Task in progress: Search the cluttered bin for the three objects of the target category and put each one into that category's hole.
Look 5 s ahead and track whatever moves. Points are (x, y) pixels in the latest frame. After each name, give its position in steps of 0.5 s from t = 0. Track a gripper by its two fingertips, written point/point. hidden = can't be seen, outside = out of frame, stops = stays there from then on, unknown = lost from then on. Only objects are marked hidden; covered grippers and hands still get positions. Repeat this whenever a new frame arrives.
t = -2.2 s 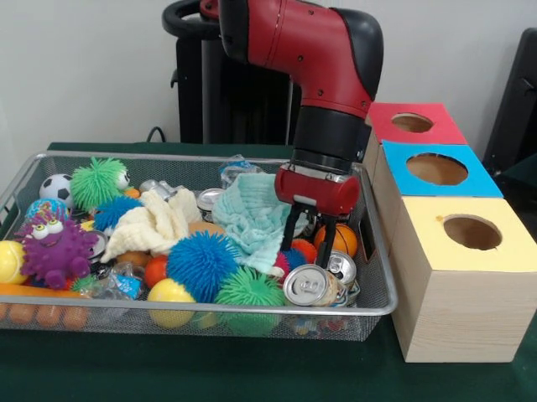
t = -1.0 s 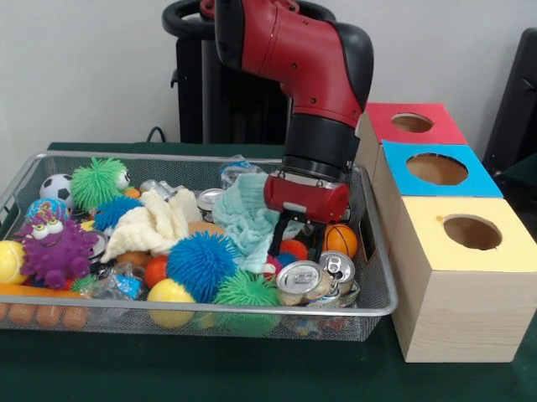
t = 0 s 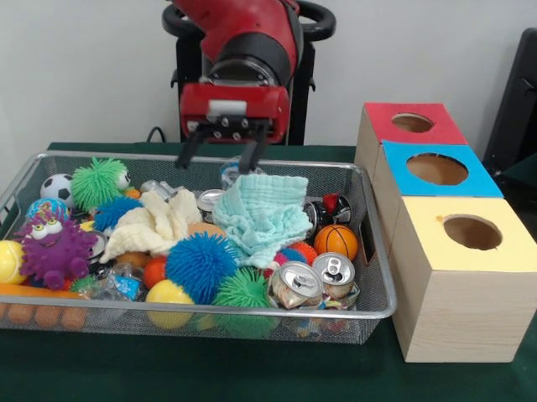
gripper: (229, 153)/(181, 148) (203, 121)/(152, 113) (224, 194)/(184, 185) (290, 209)/(247, 205) (342, 188)/(294, 189) (386, 217)/(337, 220) (376, 273)/(334, 269) (384, 290)/(342, 285) (375, 300)/(333, 295) (350, 311)/(311, 305) (350, 318)/(311, 314)

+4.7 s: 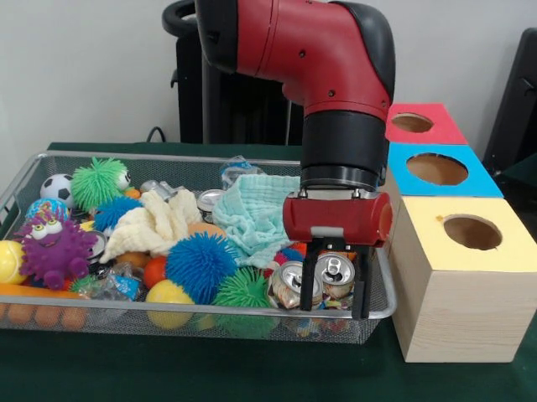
gripper: (347, 313)/(308, 308) (358, 320)/(319, 316) (388, 321)/(349, 319) (394, 321)/(356, 319) (378, 308)/(342, 304) (365, 294)/(330, 290) (369, 295)/(334, 291) (379, 300)/(345, 295) (378, 300)/(344, 296) (377, 301)/(342, 297) (355, 296)/(322, 291)

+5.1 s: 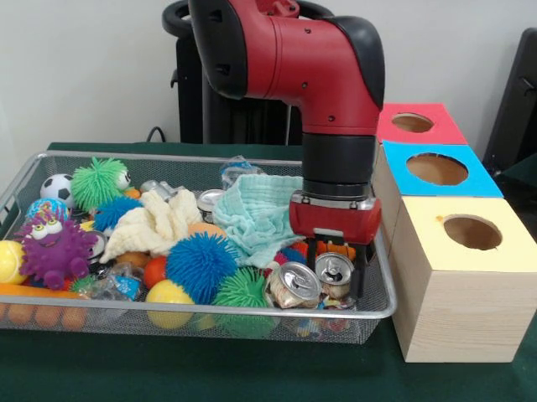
gripper: (346, 294)/(313, 288) (321, 292)/(289, 286) (325, 301)/(293, 295) (326, 307)/(307, 304) (325, 310)/(325, 310) (322, 310)/(322, 310) (313, 303)/(313, 303) (311, 301)/(311, 301) (320, 301)/(320, 301) (348, 298)/(318, 296) (356, 290)/(322, 286)

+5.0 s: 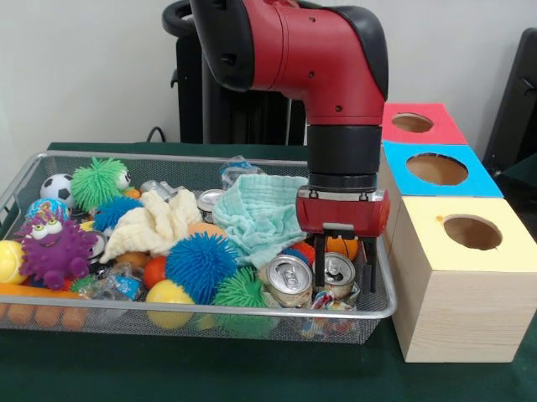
crushed beige can: (285, 283) (285, 283) (285, 283) (285, 283) (285, 283) (286, 283) (287, 284) (287, 284) (287, 284) (300, 278) (319, 273)
gripper: (356, 290)/(322, 286) (355, 296)/(322, 292) (358, 308)/(324, 305) (351, 307)/(315, 303) (311, 304)/(311, 304) (277, 306)/(270, 305) (297, 308)/(254, 303) (326, 312)/(282, 307) (339, 313)/(299, 309) (325, 301)/(290, 295) (333, 296)/(299, 290)

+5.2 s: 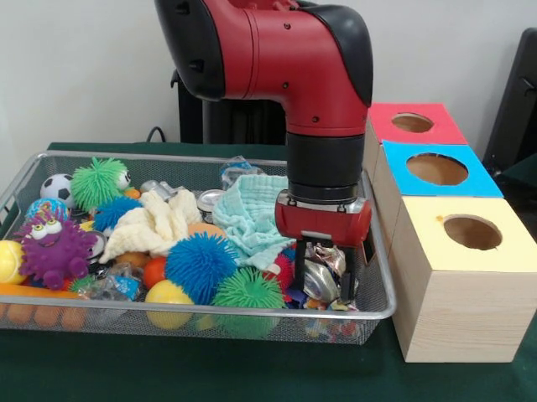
crushed beige can: (324, 271) (332, 270) (324, 273) (318, 274) (318, 275) (317, 276) (316, 276) (319, 276) (322, 277) (330, 273) (342, 268)
gripper: (336, 296)/(303, 290) (348, 295)/(314, 290) (388, 303)/(350, 302) (396, 310)/(357, 309) (368, 316)/(327, 314) (294, 310)/(258, 304) (310, 308)/(275, 302) (330, 308)/(294, 303) (335, 307)/(299, 303) (341, 305)/(306, 300) (359, 299)/(326, 295)

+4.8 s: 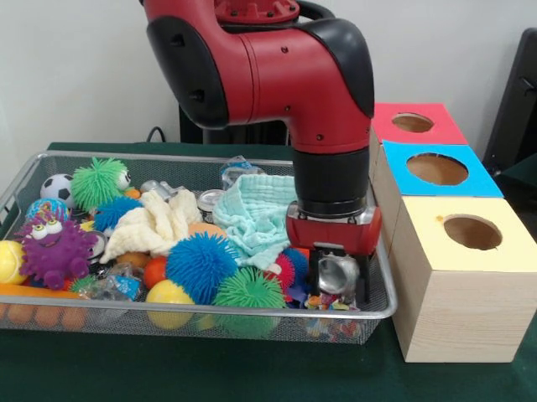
multicolored knotted ball: (331, 317) (332, 316) (332, 316) (332, 316) (332, 316) (332, 316) (331, 316) (330, 316) (329, 317) (323, 317) (317, 319)
gripper: (351, 301)/(317, 297) (360, 298)/(328, 294) (361, 297)/(327, 295) (359, 299)/(326, 297) (358, 297)/(324, 295) (355, 300)/(321, 299) (347, 304)/(314, 303) (341, 308)/(308, 306) (339, 317)/(305, 315) (328, 319)/(302, 317) (310, 319)/(310, 319)

